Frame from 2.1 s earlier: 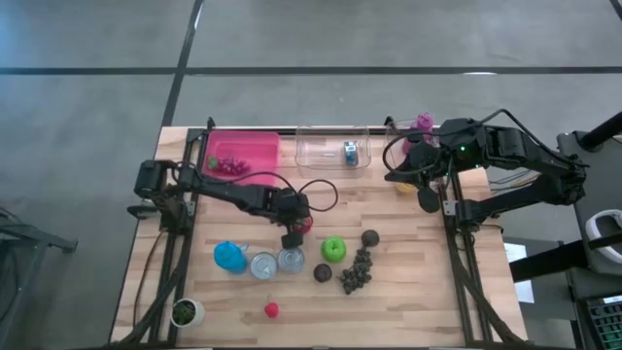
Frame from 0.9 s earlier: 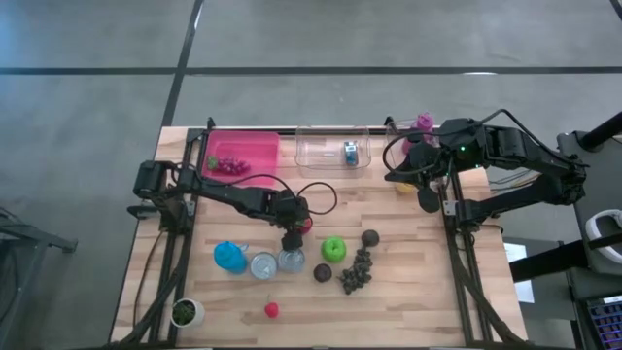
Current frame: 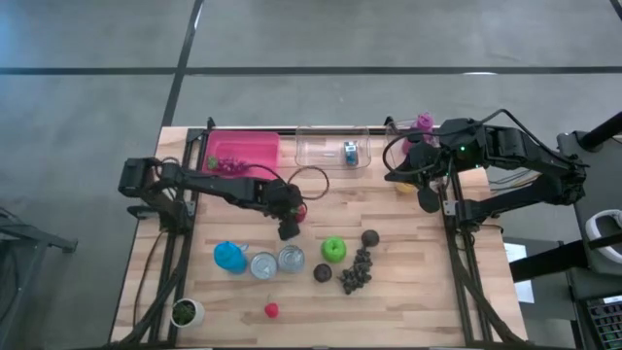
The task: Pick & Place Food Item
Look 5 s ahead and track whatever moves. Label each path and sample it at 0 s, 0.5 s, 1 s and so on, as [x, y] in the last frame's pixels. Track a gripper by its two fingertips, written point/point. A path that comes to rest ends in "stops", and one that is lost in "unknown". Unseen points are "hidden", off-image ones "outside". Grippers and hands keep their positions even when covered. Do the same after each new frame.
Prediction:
red strawberry: [297, 212] [280, 174] hidden hidden hidden hidden hidden hidden hidden [257, 164] [257, 164]
robot's left gripper: [292, 207]/[297, 220] [273, 173]/[283, 181] [254, 157]/[266, 161] [251, 158]/[264, 162] [248, 157]/[263, 160] [245, 157]/[266, 160] [250, 147]/[269, 150] [268, 158]/[276, 162] [292, 193]/[294, 198] [312, 214]/[313, 218] [317, 221]/[318, 225]

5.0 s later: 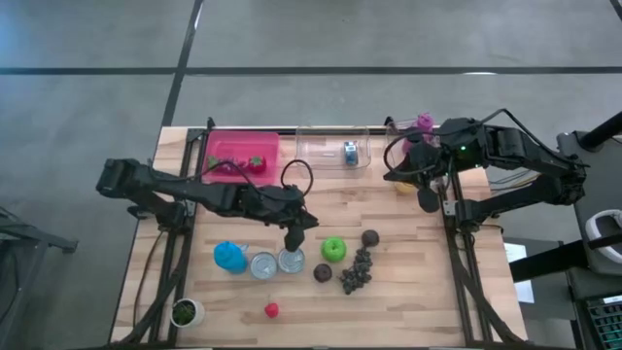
green apple: [333, 249] [333, 249] [333, 249] [333, 249] [333, 249] [326, 247] [311, 239] [301, 233] stops
robot's left gripper: [317, 221]/[318, 225] [316, 221]/[317, 225] [308, 210]/[309, 214] [300, 206]/[301, 210] [282, 200]/[283, 205] [278, 199]/[279, 203] [278, 199]/[279, 203] [277, 199]/[278, 204] [276, 202]/[277, 206] [286, 211]/[287, 218] [299, 221]/[299, 229]
robot's right gripper: [384, 179]/[384, 179] [381, 207]/[381, 207] [379, 220]/[379, 220] [367, 238]/[367, 238] [355, 251]/[355, 251] [338, 253]/[338, 253] [324, 241]/[324, 241] [313, 232]/[313, 232] [327, 211]/[327, 211] [350, 210]/[350, 210] [360, 210]/[360, 210]

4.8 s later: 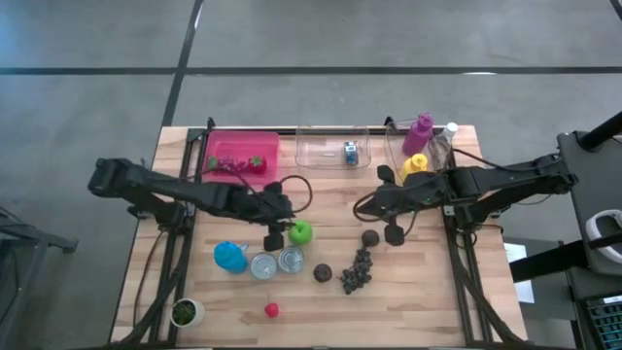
green apple: [300, 232] [300, 233] [300, 233] [300, 233] [301, 234] [302, 234] [302, 234] [303, 234] [304, 231] [293, 203] [259, 157]
robot's left gripper: [295, 218]/[295, 225] [304, 227]/[304, 234] [300, 228]/[299, 235] [300, 229]/[300, 235] [300, 232]/[300, 232] [303, 232]/[302, 233] [303, 230]/[303, 235] [304, 232]/[303, 233] [304, 232]/[304, 232] [298, 199]/[298, 199] [256, 150]/[256, 150]

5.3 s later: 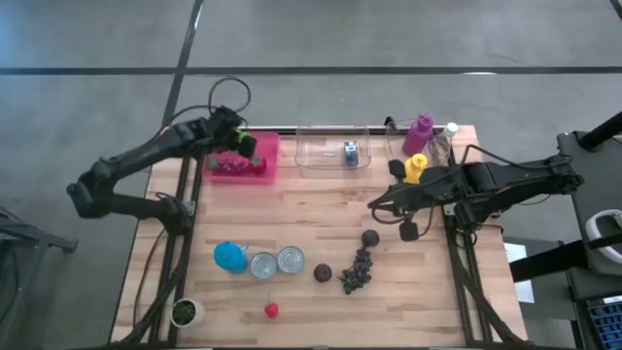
robot's left gripper: [236, 136]/[236, 136] [223, 136]/[223, 136] [222, 137]/[222, 137] [220, 137]/[224, 136] [229, 130]/[236, 129] [255, 127]/[260, 131] [270, 164]/[274, 171] [271, 172]/[276, 179] stops
robot's right gripper: [369, 206]/[369, 206] [369, 193]/[369, 192] [369, 190]/[369, 190] [369, 190]/[369, 190] [369, 190]/[369, 190] [370, 191]/[370, 190] [376, 205]/[376, 205] [371, 218]/[371, 217] [364, 230]/[364, 229] stops

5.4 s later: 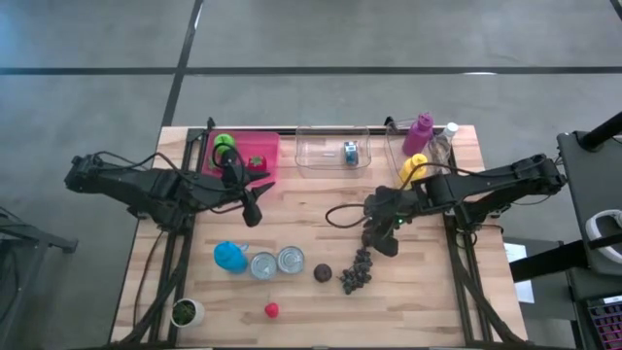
robot's left gripper: [271, 174]/[275, 182] [271, 174]/[275, 182] [271, 174]/[275, 182] [271, 175]/[275, 183] [271, 175]/[275, 183] [274, 183]/[277, 191] [276, 195]/[278, 204] stops
robot's right gripper: [364, 232]/[364, 228] [369, 237]/[370, 224] [370, 246]/[368, 232] [371, 245]/[369, 232] [370, 242]/[369, 229] [371, 242]/[369, 229] [370, 242]/[369, 229] [369, 241]/[368, 228] [369, 244]/[368, 227] [370, 248]/[368, 230] [369, 249]/[367, 231]

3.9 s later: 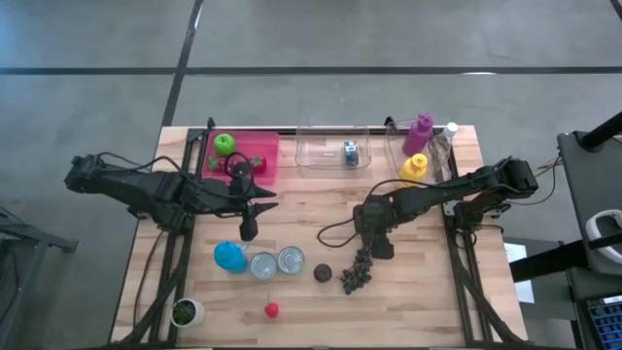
dark round fruit: [370, 238] [370, 239] [370, 239] [370, 239] [370, 239] [367, 236] [352, 212] [333, 183] [325, 173] stops
robot's left gripper: [276, 195]/[278, 204] [276, 195]/[278, 204] [276, 195]/[278, 204] [276, 195]/[278, 204] [276, 195]/[278, 204] [276, 195]/[278, 204] [276, 189]/[279, 203] [279, 177]/[286, 185] stops
robot's right gripper: [369, 243]/[368, 226] [370, 248]/[368, 230] [369, 249]/[368, 232] [367, 248]/[366, 231] [367, 245]/[366, 233] [361, 236]/[361, 223] [344, 217]/[346, 203] [328, 188]/[332, 173] [318, 177]/[323, 162] stops

